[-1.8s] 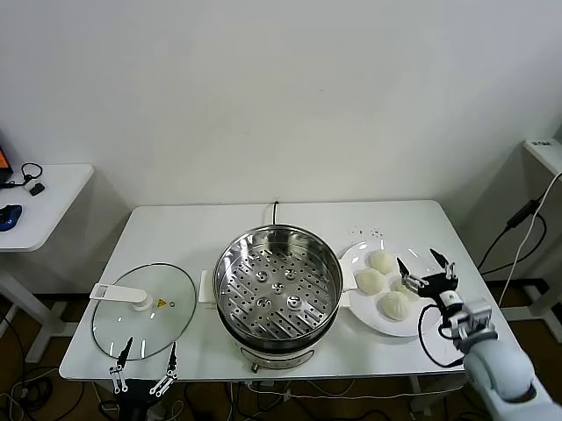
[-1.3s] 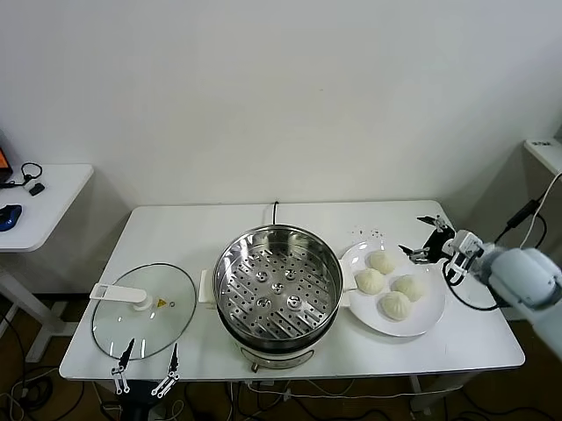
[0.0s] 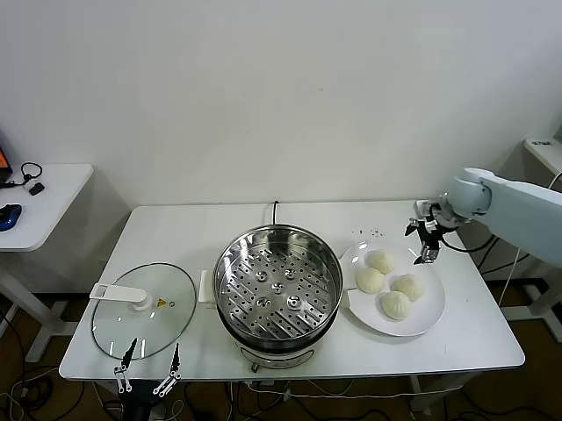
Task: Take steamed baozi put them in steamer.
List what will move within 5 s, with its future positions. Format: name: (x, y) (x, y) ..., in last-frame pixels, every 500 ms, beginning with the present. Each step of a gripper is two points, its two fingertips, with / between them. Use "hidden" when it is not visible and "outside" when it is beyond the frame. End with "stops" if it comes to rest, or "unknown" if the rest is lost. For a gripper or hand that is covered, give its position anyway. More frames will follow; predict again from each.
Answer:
white baozi: (381, 261) (381, 261) (381, 261) (380, 261) (380, 261) (385, 251) (359, 230) (327, 239) (294, 249) (279, 253) (276, 255)
robot's right gripper: (406, 234)/(413, 262) (390, 240)/(397, 267) (383, 243)/(389, 269) (380, 245)/(386, 271) (381, 248)/(386, 269) (381, 239)/(388, 260) (349, 215)/(365, 236) (296, 217)/(324, 233) (268, 242)/(299, 251) (264, 247)/(294, 254) (260, 251)/(289, 258)

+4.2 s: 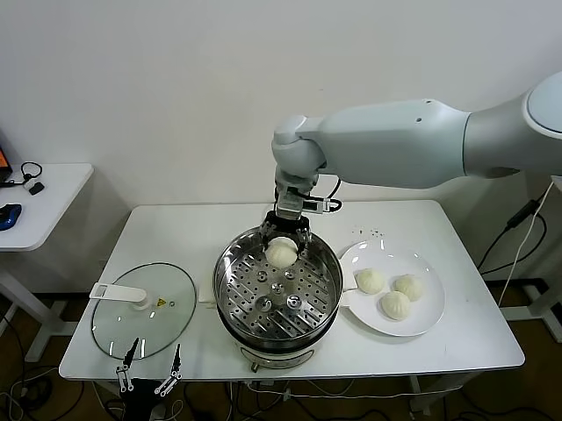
robot's right gripper: (266, 247)/(297, 254) (261, 247)/(290, 254) (260, 252)/(289, 258) (259, 253)/(292, 259) (274, 237)/(307, 251) (327, 214)/(348, 242) (365, 235)/(380, 265) (377, 254)/(388, 284) (370, 264)/(378, 293) (367, 263)/(374, 291) (368, 267)/(372, 286)

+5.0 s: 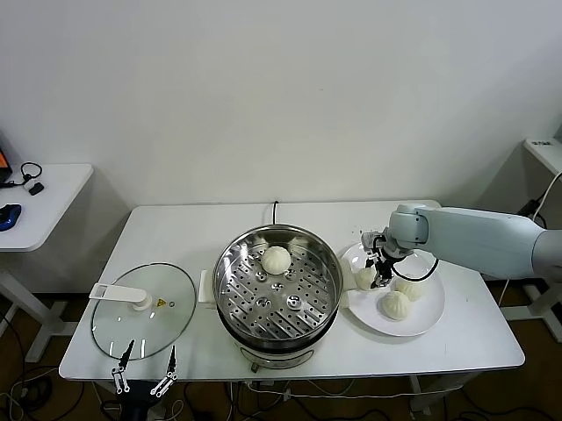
white baozi: (368, 279) (360, 255) (344, 235) (296, 246) (257, 268) (250, 284) (249, 288) stops
robot's right gripper: (368, 267)/(372, 286) (365, 249)/(369, 268) (343, 218)/(347, 240) (285, 225)/(288, 248) (255, 256)/(257, 279) (248, 271)/(250, 294) (247, 266)/(251, 300) (276, 236)/(282, 270) (342, 217)/(354, 251) (397, 240)/(413, 273) (404, 268)/(419, 300)

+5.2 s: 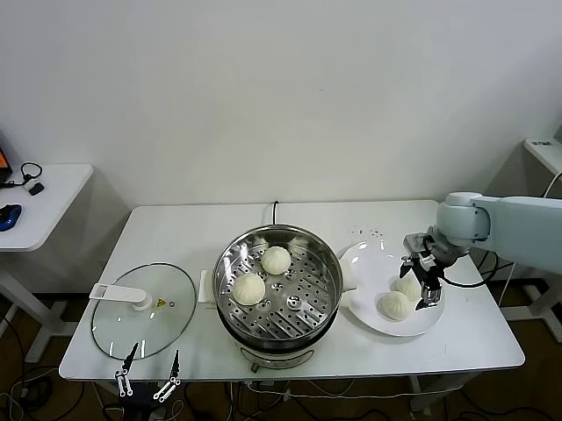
white baozi: (395, 305) (395, 305) (395, 305) (395, 305) (393, 296) (383, 274) (358, 246) (321, 252) (304, 276) (288, 300) (275, 319)
robot's right gripper: (402, 276)/(416, 307) (396, 283)/(408, 314) (393, 285)/(403, 316) (391, 288)/(399, 314) (389, 288)/(396, 310) (382, 258)/(390, 281) (351, 229)/(360, 254) (307, 238)/(330, 258) (279, 269)/(307, 280) (262, 302)/(290, 307) (258, 311)/(290, 316)

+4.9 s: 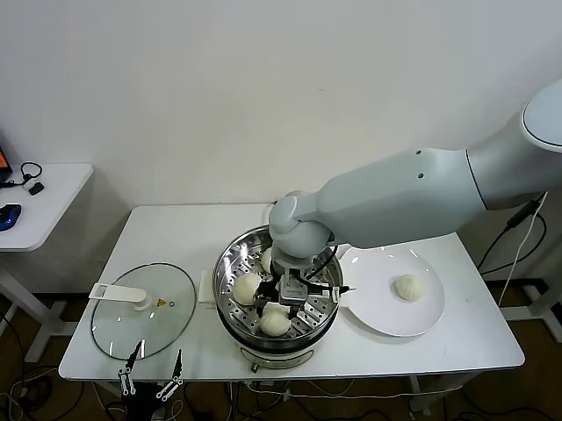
white baozi: (407, 287) (407, 287) (407, 287) (407, 287) (407, 287) (407, 287) (407, 287) (404, 278) (400, 267) (366, 239) (329, 253)
robot's right gripper: (260, 313)/(289, 317) (262, 291)/(301, 297) (325, 248)/(359, 270) (394, 240)/(418, 270) (416, 252)/(435, 280) (411, 264)/(426, 292) (403, 270)/(416, 297) (404, 274)/(414, 296) (400, 262)/(410, 283) (364, 223)/(371, 246) (323, 237)/(330, 263)

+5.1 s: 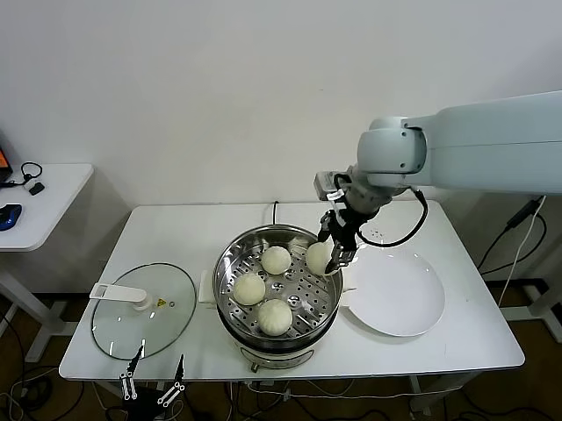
white baozi: (321, 259) (317, 276) (315, 281) (314, 284) stops
robot's left gripper: (144, 345)/(183, 354) (141, 344)/(180, 353) (141, 344)/(180, 352) (141, 345)/(179, 353) (139, 345)/(178, 354) (143, 341)/(182, 350) (142, 340)/(181, 348) (145, 338)/(184, 346) (146, 335)/(185, 343) stops
robot's right gripper: (320, 243)/(327, 269) (315, 261)/(322, 286) (309, 273)/(315, 298) (307, 263)/(314, 296) (314, 224)/(316, 259) (331, 187)/(316, 222) (357, 176)/(328, 204) (382, 196)/(346, 213) (419, 257)/(380, 261) (421, 306)/(381, 307) (419, 322)/(379, 322)

